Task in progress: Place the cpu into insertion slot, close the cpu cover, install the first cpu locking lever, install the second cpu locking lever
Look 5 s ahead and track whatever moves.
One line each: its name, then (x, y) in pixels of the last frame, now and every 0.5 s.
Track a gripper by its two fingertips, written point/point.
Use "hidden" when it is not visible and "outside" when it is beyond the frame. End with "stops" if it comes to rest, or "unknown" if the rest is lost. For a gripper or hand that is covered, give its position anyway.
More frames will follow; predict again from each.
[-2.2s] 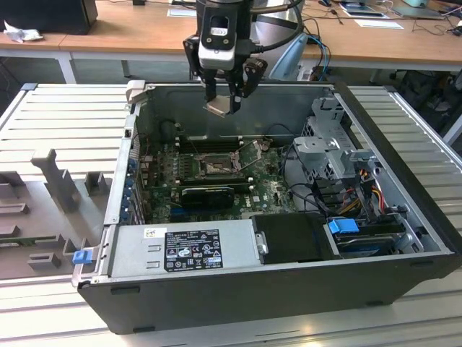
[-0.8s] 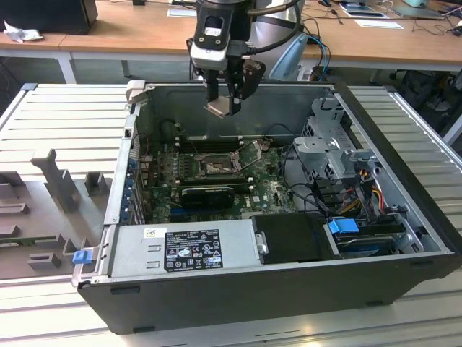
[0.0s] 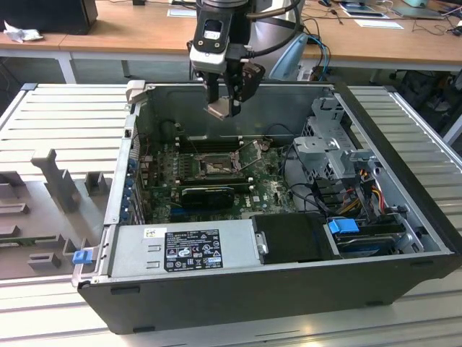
gripper: (233, 115)/(215, 104) (232, 116)/(215, 105) (232, 117)/(215, 105) (232, 118)/(217, 105) (232, 119)/(219, 106) (231, 120)/(220, 106) (231, 121)/(221, 107) (231, 121)/(221, 107) stops

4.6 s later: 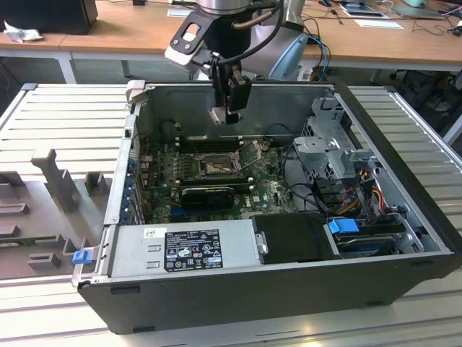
square silver CPU: (221, 116) (221, 117) (221, 119) (220, 122) (220, 125) (220, 129) (219, 132) (219, 134) (219, 135) stops
gripper: (230, 123)/(222, 109) (230, 125)/(222, 110) (230, 127)/(222, 112) (229, 130)/(221, 116) (229, 133)/(221, 118) (229, 136)/(221, 122) (228, 140)/(220, 125) (227, 142)/(220, 127) (227, 144)/(221, 129) (226, 147)/(221, 132) (226, 148)/(221, 133)

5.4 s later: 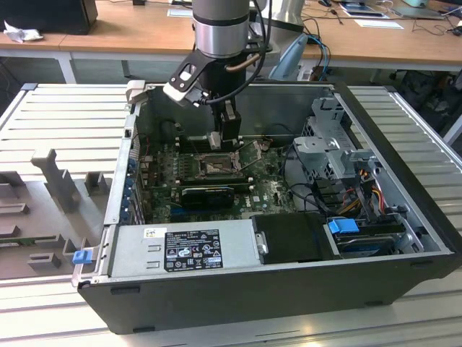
square silver CPU: (219, 140) (219, 141) (218, 143) (218, 146) (218, 146) (218, 147) (218, 149) (217, 152) (217, 154) (217, 156) (217, 159)
gripper: (226, 149)/(221, 134) (225, 150)/(221, 135) (225, 151)/(220, 136) (224, 154)/(220, 139) (223, 156)/(220, 140) (223, 156)/(220, 141) (222, 158)/(221, 142) (221, 160)/(220, 145) (222, 164)/(220, 149) (221, 165)/(220, 150) (221, 167)/(219, 153)

